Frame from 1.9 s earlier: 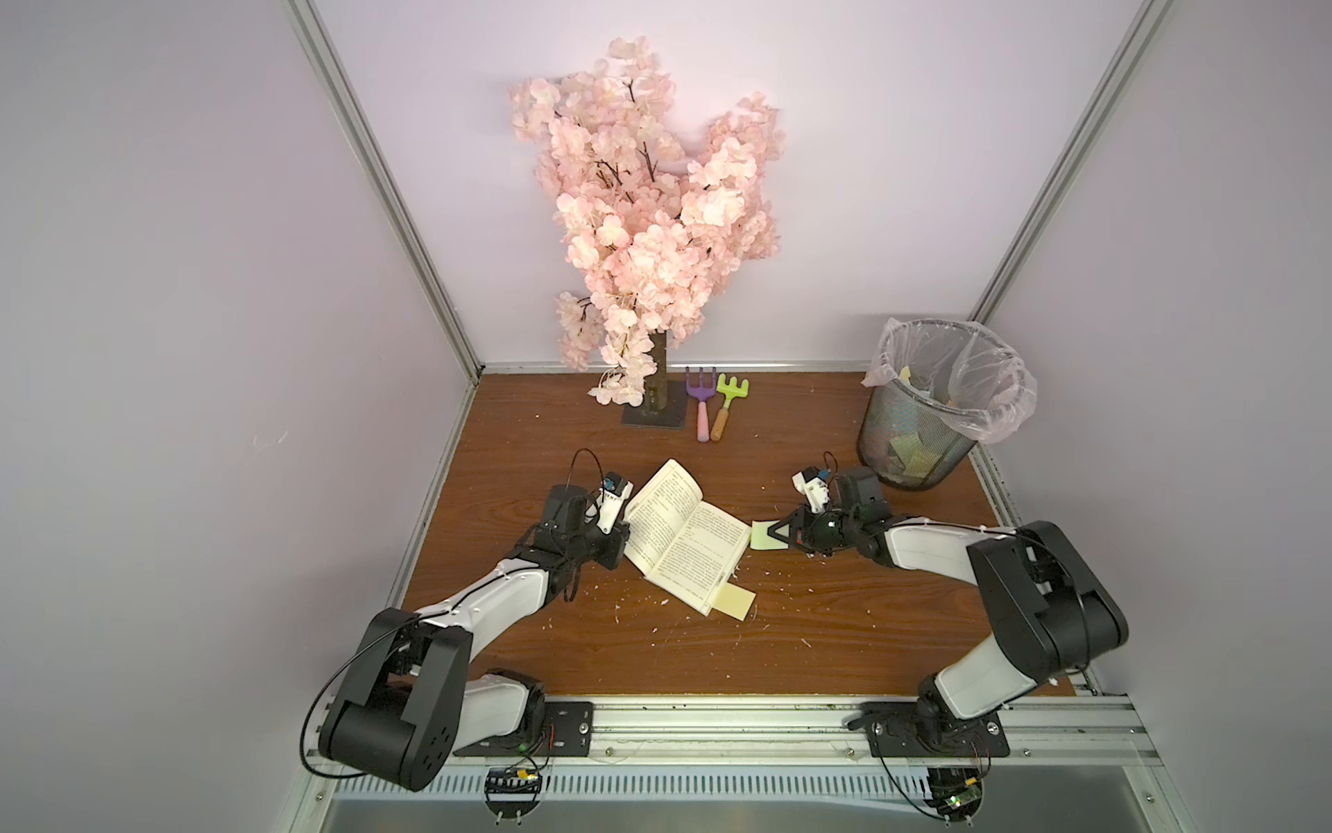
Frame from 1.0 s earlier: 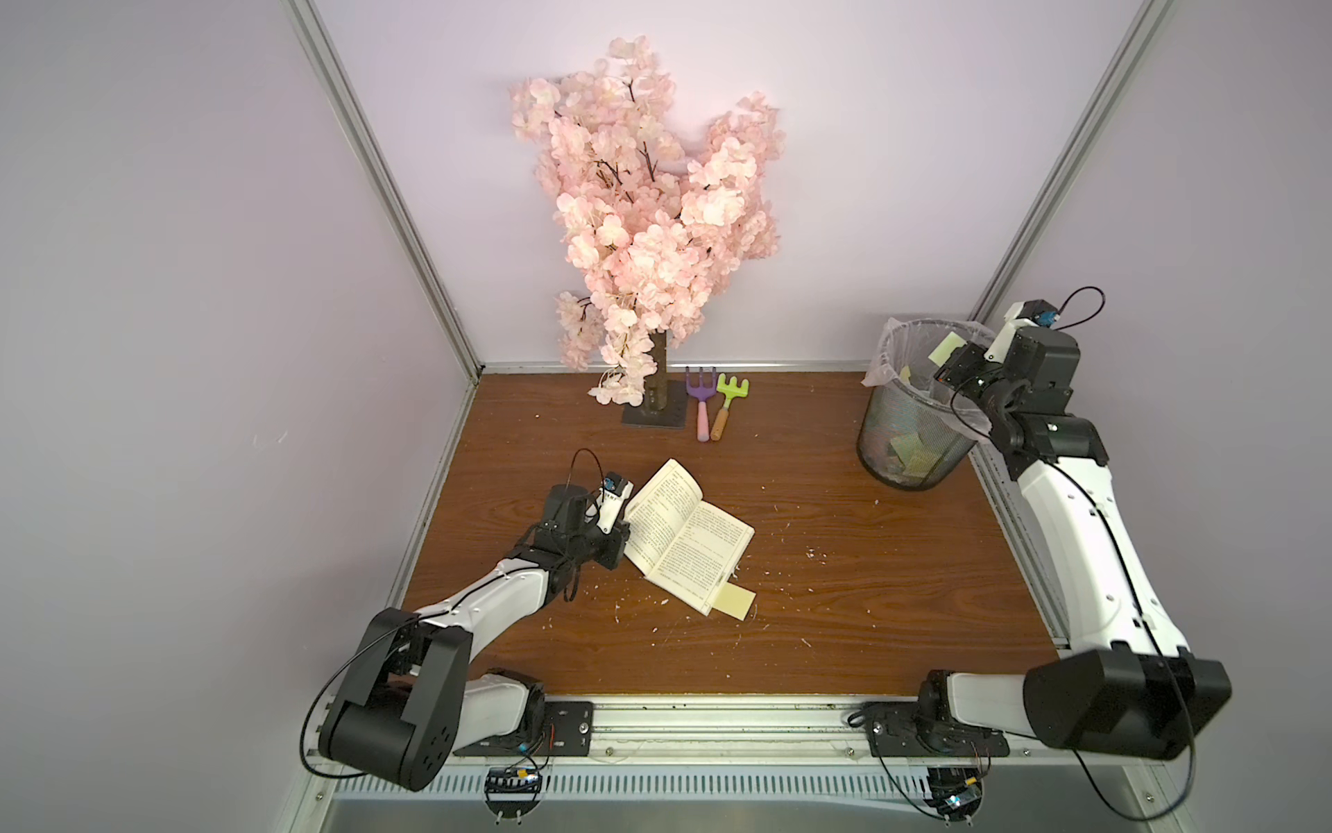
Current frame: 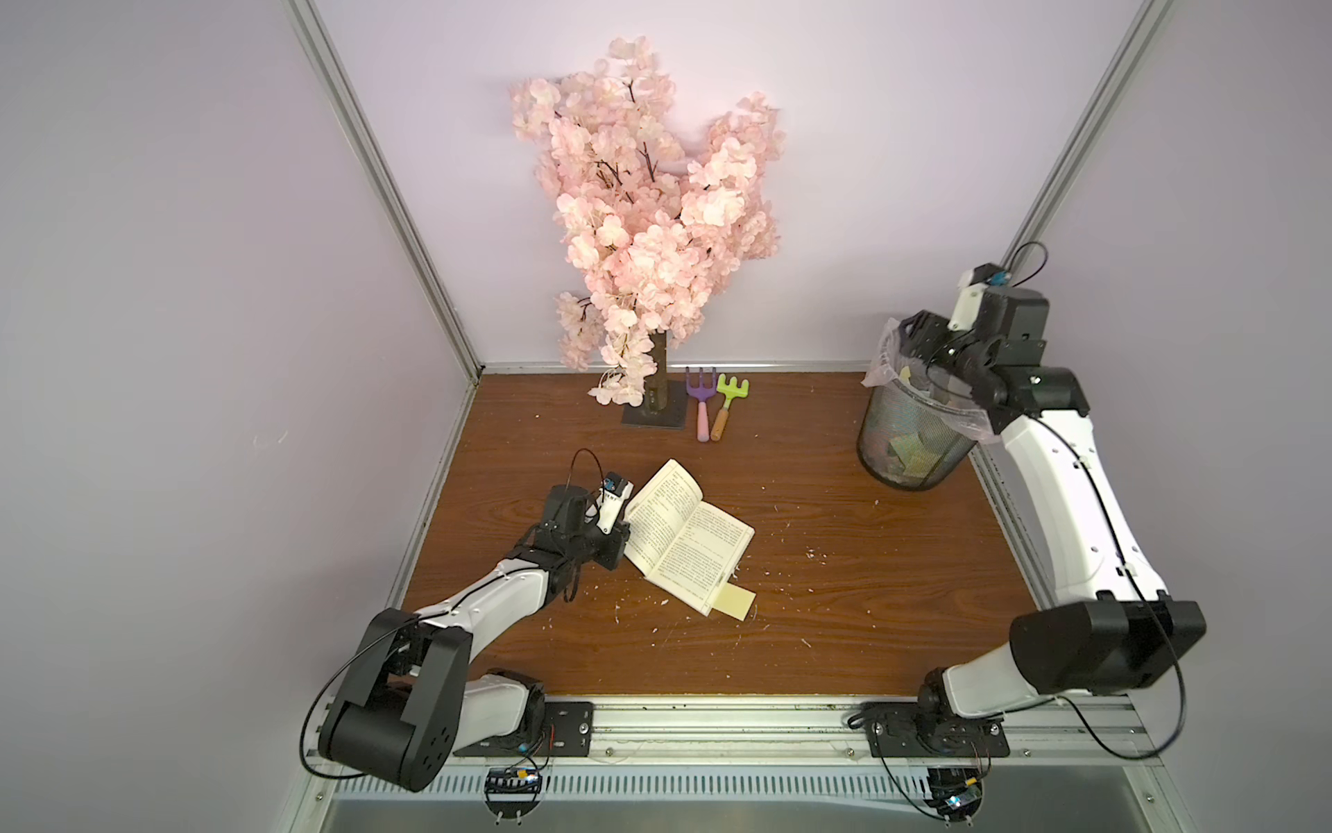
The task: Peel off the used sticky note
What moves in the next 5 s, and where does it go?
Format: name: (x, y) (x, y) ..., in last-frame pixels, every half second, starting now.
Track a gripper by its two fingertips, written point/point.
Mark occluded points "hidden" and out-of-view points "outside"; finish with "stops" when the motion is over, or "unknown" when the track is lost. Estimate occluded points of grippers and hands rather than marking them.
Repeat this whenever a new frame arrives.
right gripper: (899, 325)/(903, 344) (743, 552)/(749, 562) (697, 581)/(712, 600) (699, 571)/(718, 594) (701, 575)/(726, 600) (697, 573)/(720, 598) (689, 569)/(712, 594) (691, 569)/(716, 594) (691, 574)/(713, 597) (686, 568)/(705, 593) (681, 561)/(700, 585)

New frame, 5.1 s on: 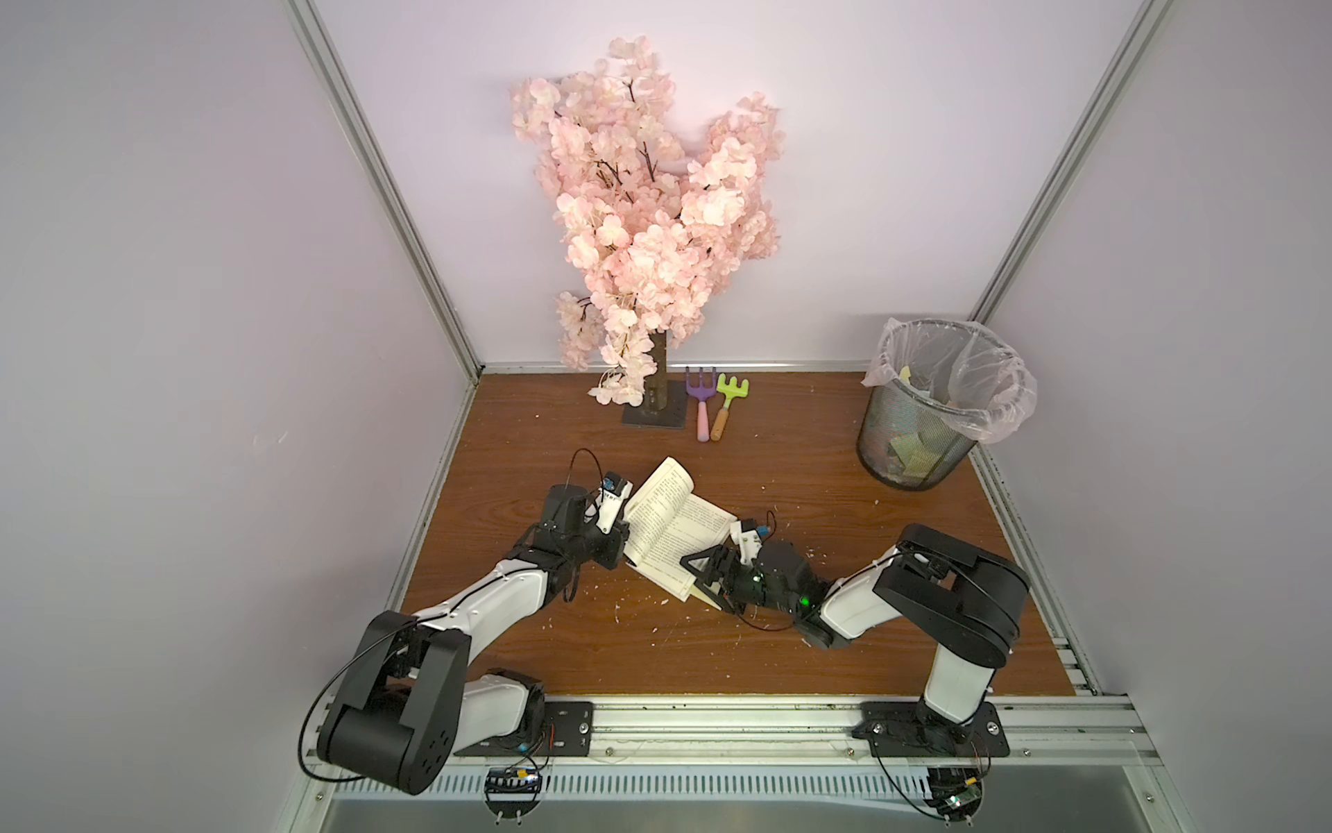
left gripper: (629, 527)/(629, 533) (629, 528)/(629, 534) (630, 529)/(630, 535) (635, 534)/(636, 540) (646, 547)/(648, 553) (657, 559)/(661, 566) (663, 578)/(670, 586) (654, 579)/(660, 587) (648, 567)/(652, 574) stops
right gripper: (681, 560)/(699, 583) (681, 557)/(701, 580) (681, 553)/(703, 578) (684, 541)/(706, 565) (686, 529)/(708, 551) (689, 517)/(710, 536) (685, 522)/(704, 539) stops

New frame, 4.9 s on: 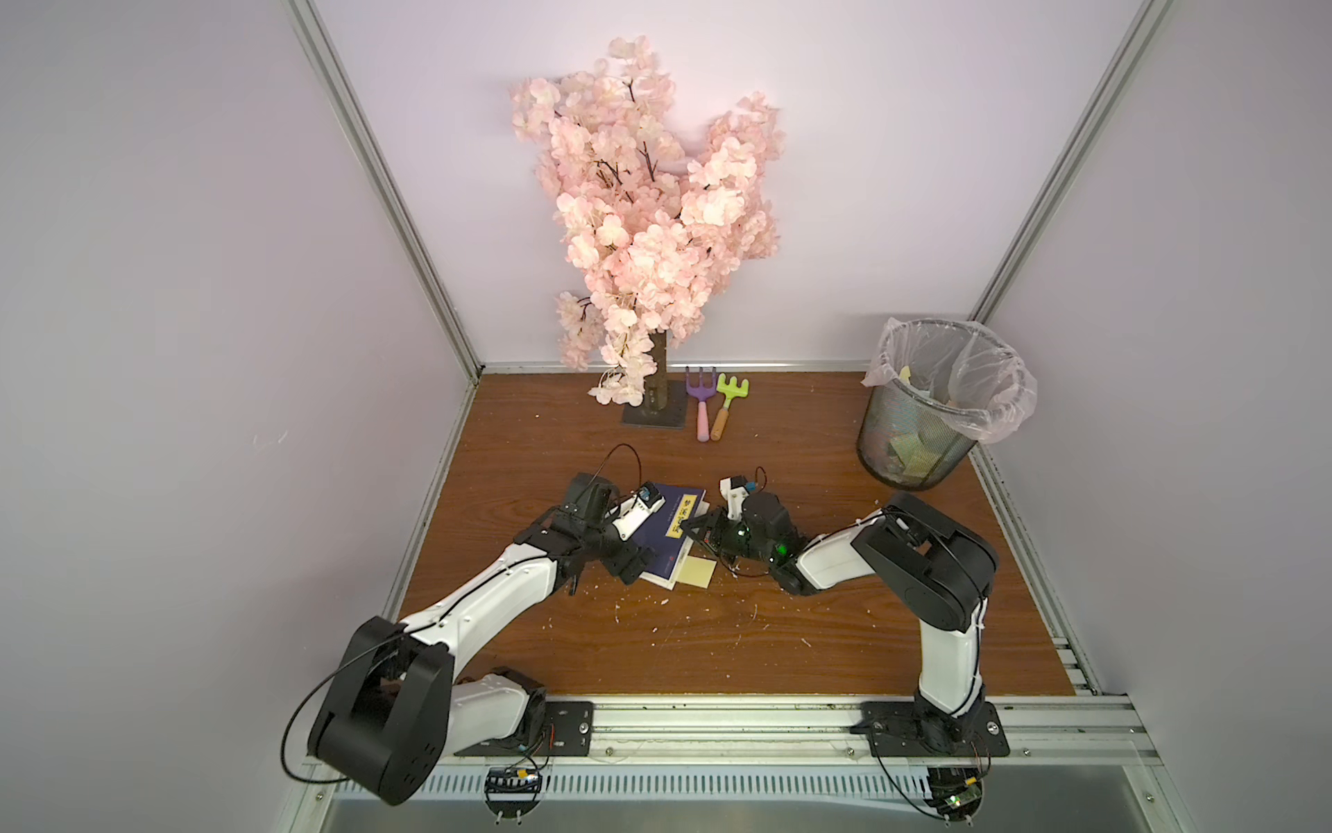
left gripper: (647, 554)/(651, 562) (660, 598)/(664, 606) (675, 593)/(679, 603) (673, 586)/(677, 596) (659, 552)/(663, 561) (644, 528)/(646, 535) (633, 523)/(635, 529) stops
right gripper: (681, 525)/(695, 541) (683, 519)/(699, 537) (683, 519)/(699, 537) (683, 519)/(699, 537) (688, 517)/(703, 533) (677, 534)/(698, 553) (668, 533)/(689, 554) (662, 530)/(684, 552) (655, 528)/(678, 551) (652, 522)/(671, 547) (650, 514)/(672, 542)

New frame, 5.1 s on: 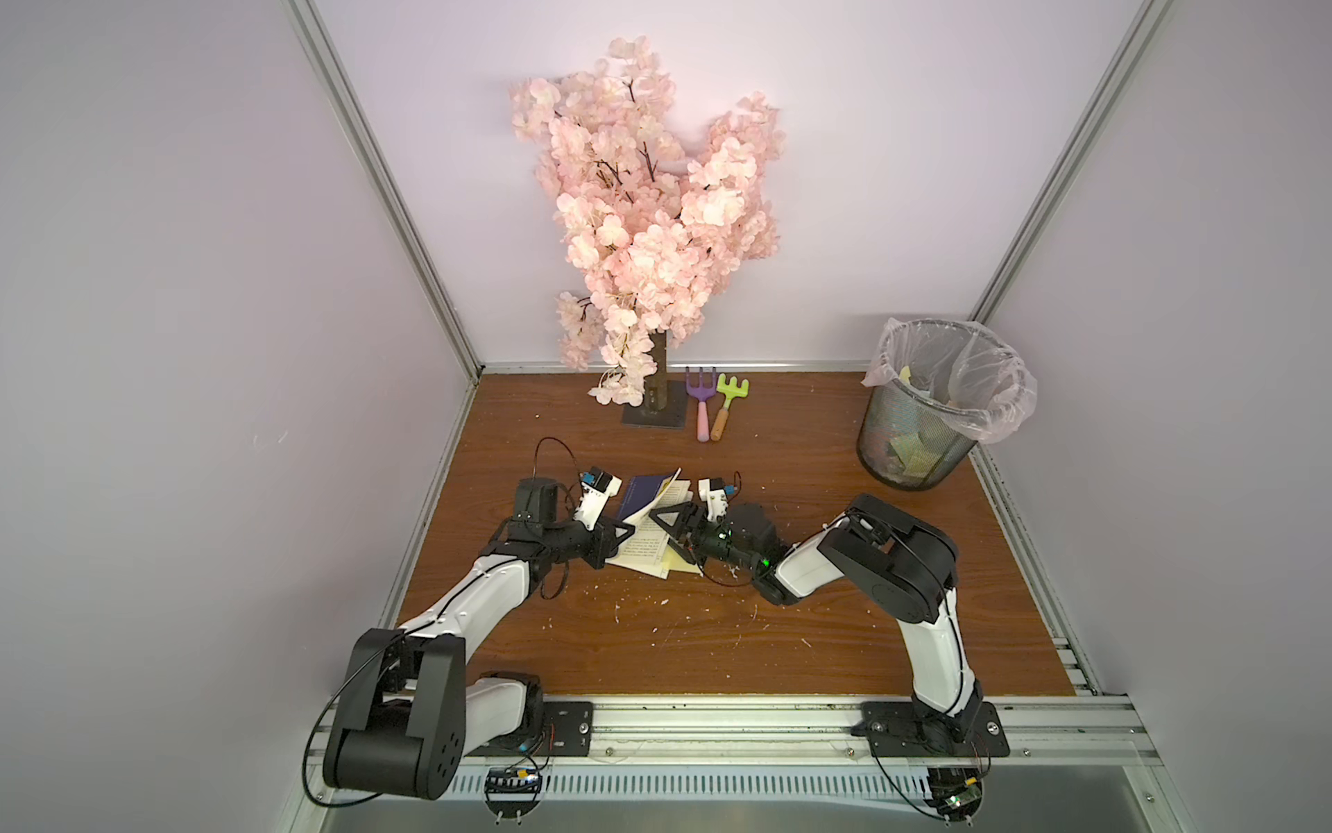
left gripper: (633, 525)/(635, 531) (637, 531)/(639, 535) (643, 541)/(645, 547) (651, 562)/(655, 566) (656, 578)/(660, 585) (655, 582)/(659, 591) (653, 578)/(657, 588) (650, 568)/(654, 578) (643, 536)/(645, 542) (633, 523)/(635, 529) (632, 523)/(634, 529)
right gripper: (649, 512)/(672, 541) (653, 512)/(676, 544) (658, 511)/(677, 544) (658, 513)/(672, 544) (660, 516)/(672, 544) (660, 516)/(672, 544) (660, 516)/(673, 544) (662, 515)/(677, 542) (676, 502)/(694, 528) (684, 519)/(701, 534) (664, 521)/(682, 541)

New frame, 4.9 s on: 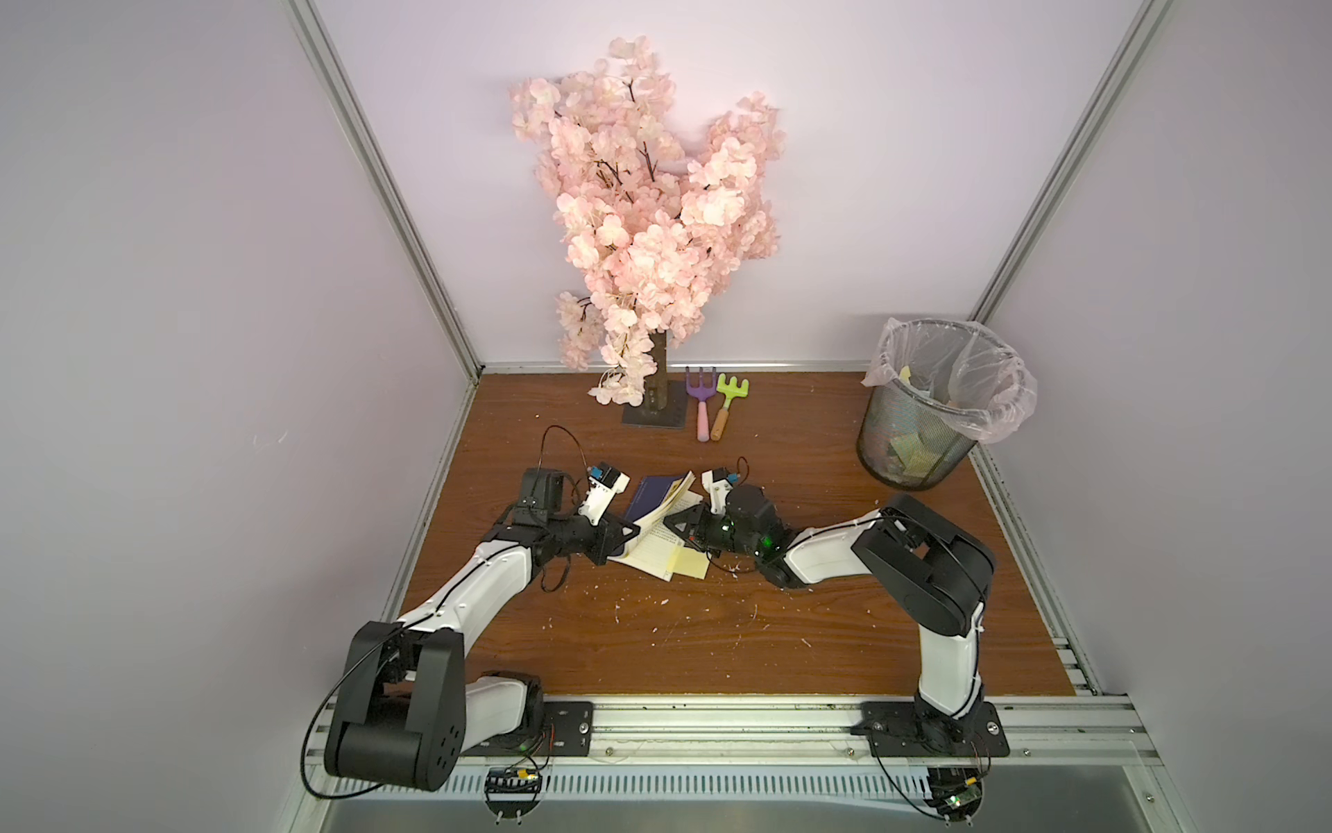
yellow sticky note: (691, 562) (684, 562) (681, 562) (676, 566) (676, 566) (676, 566) (692, 559) (695, 564) (688, 585) (695, 579) (740, 539)
book with dark blue cover: (656, 525) (652, 521) (645, 514) (641, 514) (641, 514) (641, 514) (647, 518) (647, 519) (637, 507) (628, 498) (634, 517)
left gripper: (637, 525)/(639, 531) (614, 513)/(616, 520) (595, 512)/(597, 519) (593, 512)/(593, 519) (593, 513)/(594, 519) (595, 514)/(597, 521) (595, 514)/(595, 521) (589, 509)/(591, 515) (585, 504)/(587, 510) (584, 502)/(586, 508) (605, 523)/(609, 531)
right gripper: (664, 519)/(683, 539) (662, 532)/(681, 549) (660, 533)/(679, 550) (664, 529)/(680, 547) (679, 543)/(691, 555) (671, 561)/(679, 572) (688, 556)/(690, 561) (691, 560)/(693, 564) (684, 582)/(686, 586) (691, 576)/(693, 581) (735, 538)/(737, 542)

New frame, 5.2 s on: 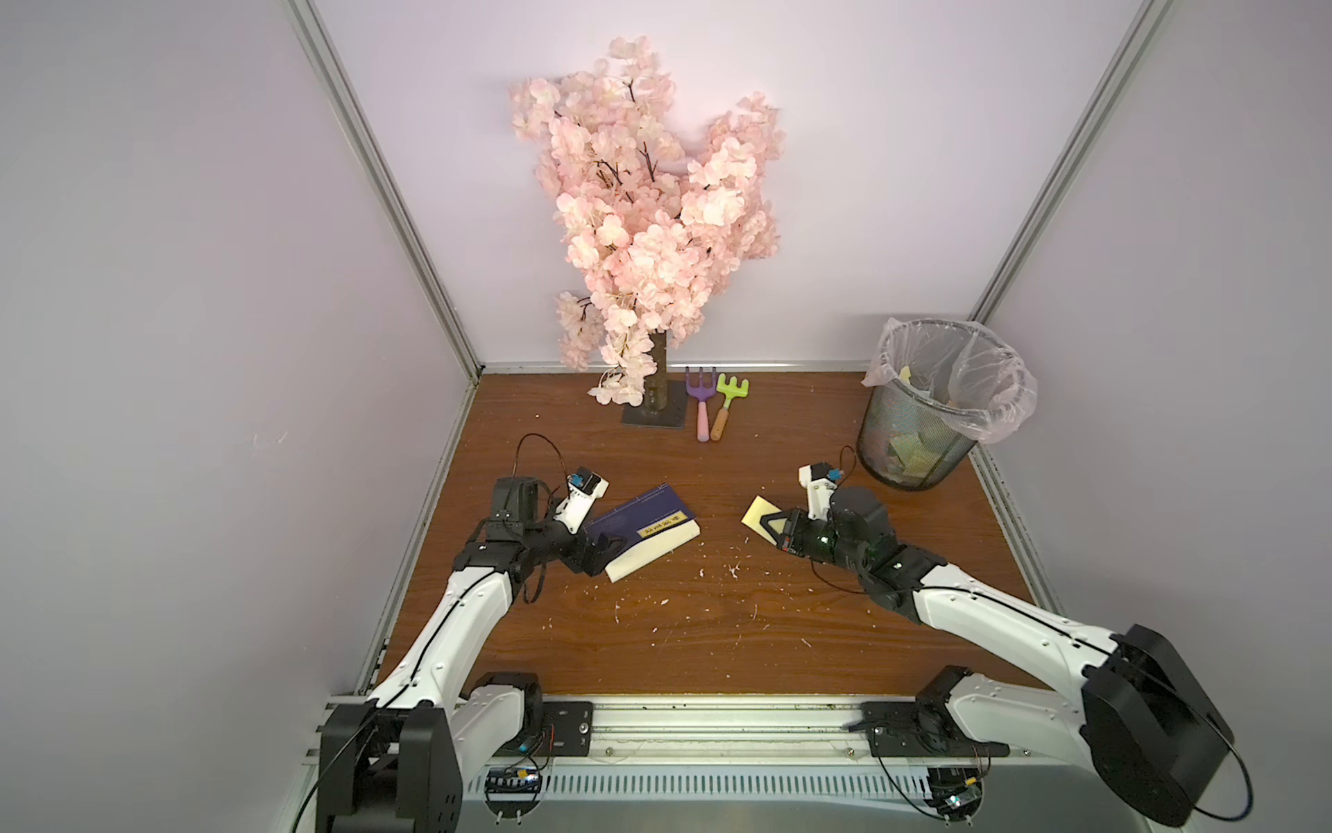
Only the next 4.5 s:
yellow sticky note: (766, 519) (830, 441) (937, 352) hidden hidden hidden (907, 354) hidden hidden hidden
book with dark blue cover: (641, 531) (641, 531) (647, 535) (662, 546) (676, 556) stops
left gripper: (618, 537)/(624, 546) (589, 489)/(593, 496) (614, 510)/(618, 516) (631, 505)/(635, 511) (647, 500)/(651, 506) (644, 498)/(648, 505) (635, 500)/(639, 506) (635, 500)/(639, 508) (639, 510)/(643, 516) (597, 487)/(599, 496)
right gripper: (760, 519)/(762, 523) (824, 439)/(826, 446) (924, 373)/(926, 379) (931, 348)/(937, 355) (939, 323)/(947, 331) (884, 342)/(896, 353) (872, 323)/(885, 342) (855, 327)/(876, 346) (882, 325)/(897, 348) (839, 475)/(843, 512)

